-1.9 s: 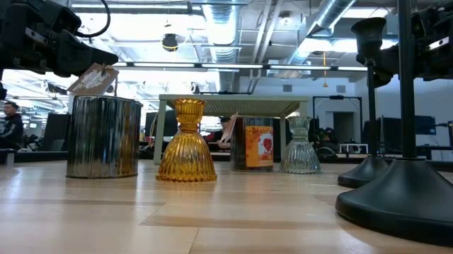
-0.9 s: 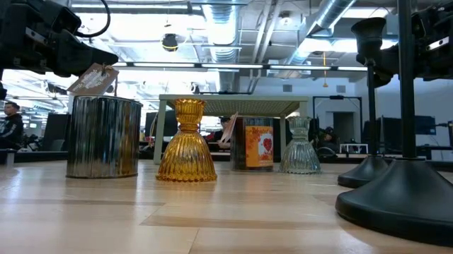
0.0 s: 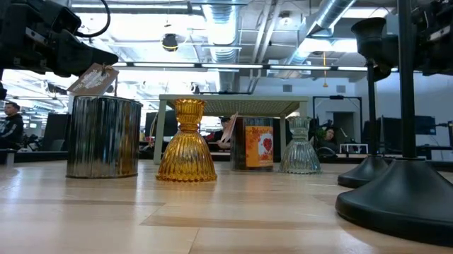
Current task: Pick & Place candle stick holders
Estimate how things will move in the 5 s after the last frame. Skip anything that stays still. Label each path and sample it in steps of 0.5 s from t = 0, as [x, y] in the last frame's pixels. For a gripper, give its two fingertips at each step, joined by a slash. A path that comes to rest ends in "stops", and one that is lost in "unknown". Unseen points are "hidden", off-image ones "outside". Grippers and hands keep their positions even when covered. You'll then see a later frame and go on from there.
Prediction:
robot's left gripper: [116, 60]/[115, 60] [117, 45]/[117, 45] [124, 62]/[123, 62] [127, 76]/[126, 76] stops
robot's right gripper: [358, 45]/[358, 45] [358, 30]/[358, 30] [347, 37]/[347, 37] [344, 23]/[344, 23] [358, 6]/[358, 6] outside outside outside outside [393, 7]/[384, 21] [387, 14]/[381, 25]

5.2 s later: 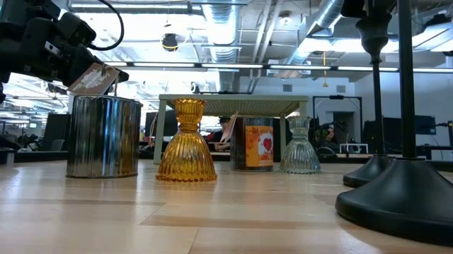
black metal candlestick holder: [377, 105] [377, 105] [378, 105] [377, 105] [377, 105] [375, 105] [385, 101] [362, 79] [311, 45] [287, 27] [279, 44]
robot's right gripper: [387, 16]/[382, 24] [386, 17]/[381, 26] [385, 28]/[384, 29] [378, 32]/[378, 32] [387, 31]/[385, 33] [384, 38]/[380, 43] [383, 40]/[383, 40] [363, 19]/[363, 19] outside outside [288, 10]/[288, 10]

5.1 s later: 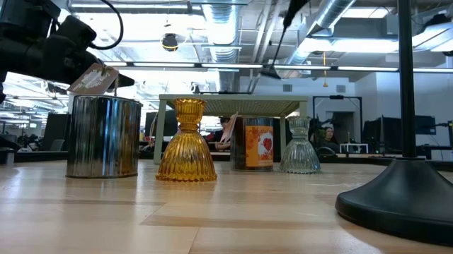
black metal candlestick holder: [278, 49] [273, 69] [278, 61] [279, 63] [278, 63] [279, 68] [279, 74] [277, 75] [275, 75] stops
robot's right gripper: [286, 20]/[286, 20] [279, 40]/[279, 40] [285, 31]/[285, 31] [285, 35]/[285, 35] [285, 35]/[285, 35] [287, 38]/[287, 38] [282, 52]/[282, 52] [280, 51]/[279, 51] [277, 45]/[277, 44] [284, 11]/[283, 11] outside

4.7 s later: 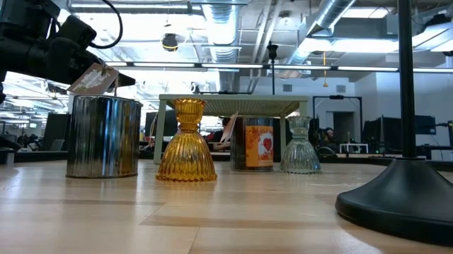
clear glass candlestick holder: [300, 145] [300, 145] [300, 145] [300, 145] [300, 145] [300, 145] [300, 145] [300, 145] [301, 145] [296, 144] [308, 139]
robot's left gripper: [134, 82]/[134, 82] [134, 82]/[134, 82] [134, 83]/[134, 82] [134, 89]/[134, 89] [134, 95]/[134, 95] [135, 94]/[134, 94] [135, 94]/[134, 94] [135, 94]/[134, 94] [135, 94]/[134, 94] [134, 97]/[134, 97] [134, 98]/[134, 98]
robot's right gripper: outside/[290, 0] outside outside outside [331, 44]/[331, 44] [325, 96]/[325, 96] [316, 99]/[316, 99] [307, 93]/[305, 94] [309, 104]/[305, 106] [295, 126]/[292, 126] [301, 120]/[300, 120]

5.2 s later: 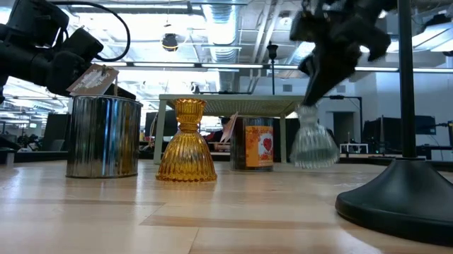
clear glass candlestick holder: [313, 137] [289, 79] [256, 44] [234, 58] [233, 70] [238, 82] [238, 85] stops
robot's right gripper: [306, 105]/[306, 105] [287, 50]/[287, 50] [259, 21]/[259, 21] [232, 39]/[232, 39] [230, 62]/[230, 62] [234, 67]/[234, 67] [234, 69]/[234, 69] [236, 71]/[236, 71] [233, 73]/[233, 73] stops

